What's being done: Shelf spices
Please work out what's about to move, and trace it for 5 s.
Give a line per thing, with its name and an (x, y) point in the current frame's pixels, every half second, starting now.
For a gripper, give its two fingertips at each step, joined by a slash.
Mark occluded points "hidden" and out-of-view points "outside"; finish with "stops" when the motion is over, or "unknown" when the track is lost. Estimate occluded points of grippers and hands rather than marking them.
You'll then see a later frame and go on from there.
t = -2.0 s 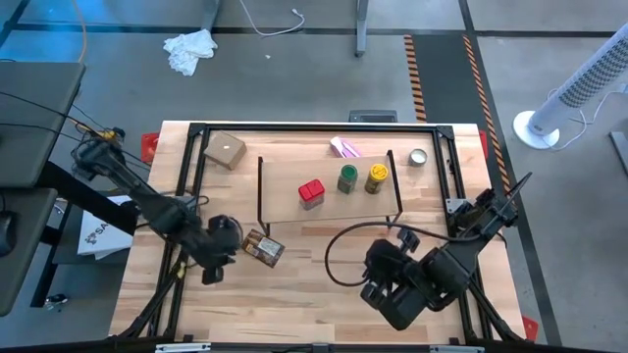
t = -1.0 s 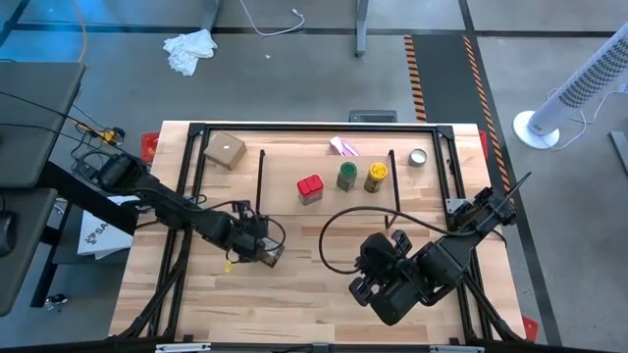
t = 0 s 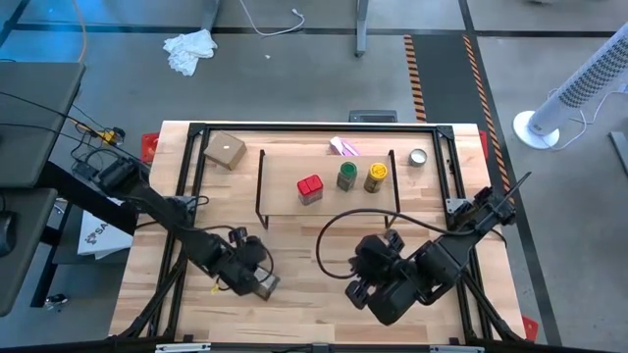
brown spice pouch: (258, 280) (257, 279) (257, 279) (257, 279) (257, 279) (267, 292) (283, 312) (294, 324) (298, 324) (304, 317) (313, 302)
robot's left gripper: (260, 260)/(260, 260) (229, 272)/(229, 272) (222, 292)/(222, 292) (223, 278)/(223, 278) (221, 259)/(221, 259) (238, 257)/(238, 257) (268, 282)/(268, 282) (267, 316)/(267, 316) (285, 323)/(285, 323) (310, 296)/(310, 296) (311, 287)/(311, 287)
robot's right gripper: (351, 259)/(351, 259) (290, 287)/(291, 286) (264, 291)/(266, 287) (272, 268)/(272, 268) (303, 275)/(303, 275) (354, 297)/(354, 297) (373, 305)/(373, 305) (371, 303)/(371, 303) (371, 303)/(371, 303) (372, 303)/(372, 303) (367, 311)/(367, 311)

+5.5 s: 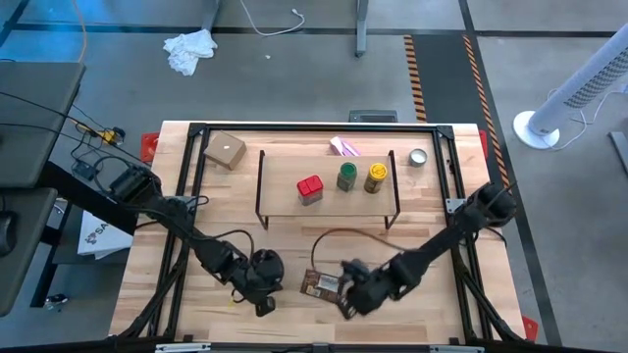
brown spice pouch: (322, 286) (322, 286) (323, 286) (328, 292) (327, 293) (327, 293) (327, 293) (327, 293) (335, 293) (333, 291) (331, 289)
robot's left gripper: (281, 288)/(281, 288) (287, 296)/(287, 296) (299, 291)/(299, 291) (305, 283)/(305, 283) (296, 267)/(296, 267) (297, 294)/(297, 295) (300, 287)/(308, 287) (307, 288)/(317, 285) (309, 293)/(320, 291) (314, 292)/(325, 289) (324, 282)/(335, 280)
robot's right gripper: (345, 302)/(345, 302) (345, 264)/(345, 264) (341, 270)/(341, 270) (343, 286)/(343, 286) (346, 284)/(346, 284) (352, 277)/(352, 277) (348, 287)/(348, 287) (344, 280)/(344, 280) (356, 287)/(356, 287) (350, 288)/(350, 288) (342, 290)/(342, 290)

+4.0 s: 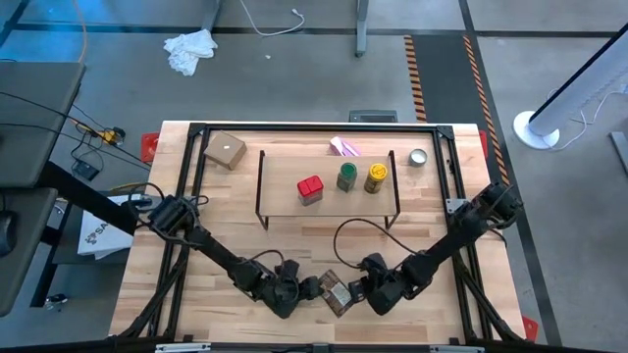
brown spice pouch: (335, 293) (333, 291) (331, 289) (329, 288) (321, 277) (305, 235) (299, 200) (297, 207) (293, 207) (287, 194) (289, 216)
robot's left gripper: (309, 293)/(320, 291) (314, 292)/(325, 289) (324, 282)/(335, 280) (330, 288)/(337, 289) (325, 280)/(325, 280) (302, 240)/(302, 240) (303, 204)/(303, 203) (300, 208)/(300, 207) (301, 205)/(301, 204) (293, 194)/(293, 194) (295, 215)/(295, 214)
robot's right gripper: (356, 287)/(356, 287) (350, 288)/(350, 288) (342, 290)/(342, 290) (341, 289)/(341, 289) (344, 294)/(344, 294) (336, 235)/(336, 235) (326, 188)/(329, 171) (320, 203)/(320, 180) (311, 207)/(309, 186) (318, 203)/(319, 180) (300, 222)/(300, 198)

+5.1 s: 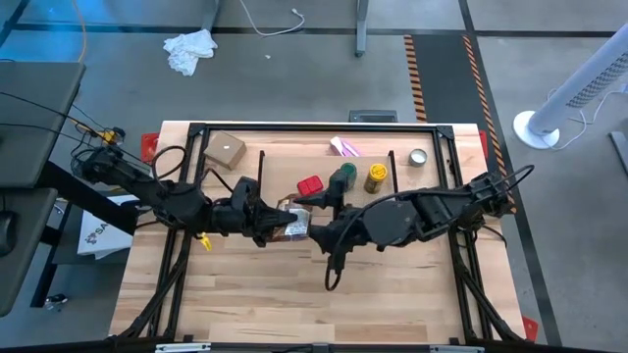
brown spice pouch: (291, 218) (300, 213) (308, 218) (302, 240) (276, 234) (271, 232) (267, 230) (272, 207) (276, 186) stops
robot's left gripper: (297, 218)/(297, 217) (296, 219)/(296, 218) (279, 211)/(278, 210) (253, 213)/(249, 220) (254, 219)/(254, 240) (261, 208)/(263, 234) (274, 219)/(274, 232) (259, 197)/(259, 197) (282, 176)/(282, 176) (281, 174)/(281, 174) (277, 173)/(277, 173)
robot's right gripper: (296, 225)/(295, 202) (296, 219)/(296, 216) (317, 205)/(317, 203) (301, 240)/(301, 239) (281, 241)/(281, 240) (273, 232)/(273, 231) (271, 237)/(271, 236) (287, 238)/(288, 219) (323, 222)/(329, 201) (341, 226)/(349, 206) (341, 218)/(349, 198)

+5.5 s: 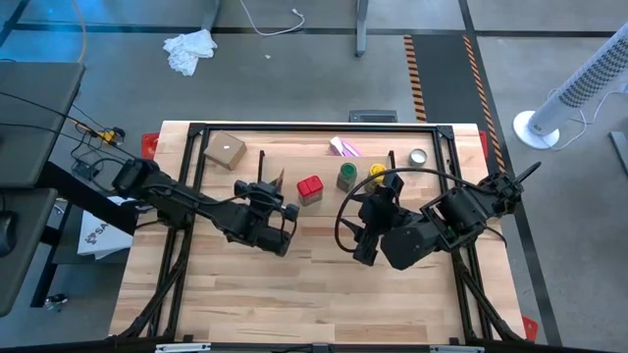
robot's left gripper: (279, 178)/(281, 179) (277, 179)/(284, 182) (271, 174)/(282, 179) (255, 164)/(267, 170) (228, 150)/(238, 157) (212, 153)/(218, 163) (206, 167)/(208, 173) (207, 188)/(207, 188) (260, 224)/(260, 224) (299, 201)/(299, 201) (269, 197)/(269, 197)
robot's right gripper: (340, 218)/(349, 198) (340, 217)/(349, 197) (339, 211)/(348, 192) (340, 209)/(348, 189) (356, 178)/(369, 160) (388, 180)/(402, 164) (389, 208)/(392, 204) (408, 197)/(408, 197) (418, 195)/(418, 195) (432, 196)/(432, 196) (435, 186)/(435, 186)

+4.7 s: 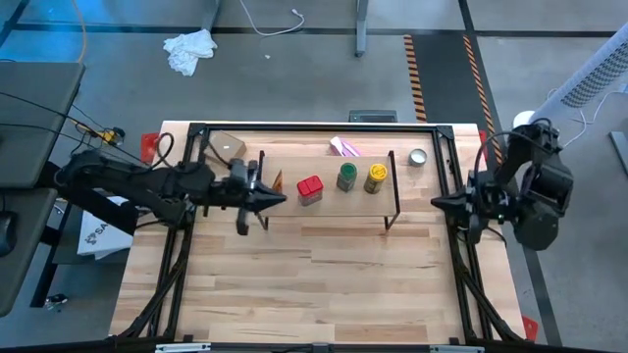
robot's left gripper: (289, 199)/(289, 199) (261, 200)/(261, 200) (257, 210)/(257, 210) (258, 207)/(258, 207) stops
robot's right gripper: (431, 202)/(431, 202) (438, 175)/(438, 175) (437, 175)/(437, 175) (436, 177)/(436, 177) (436, 182)/(436, 182) (430, 191)/(430, 191) (430, 219)/(430, 219) (396, 234)/(396, 234) (398, 212)/(398, 212) (401, 211)/(401, 211) (396, 208)/(396, 208)

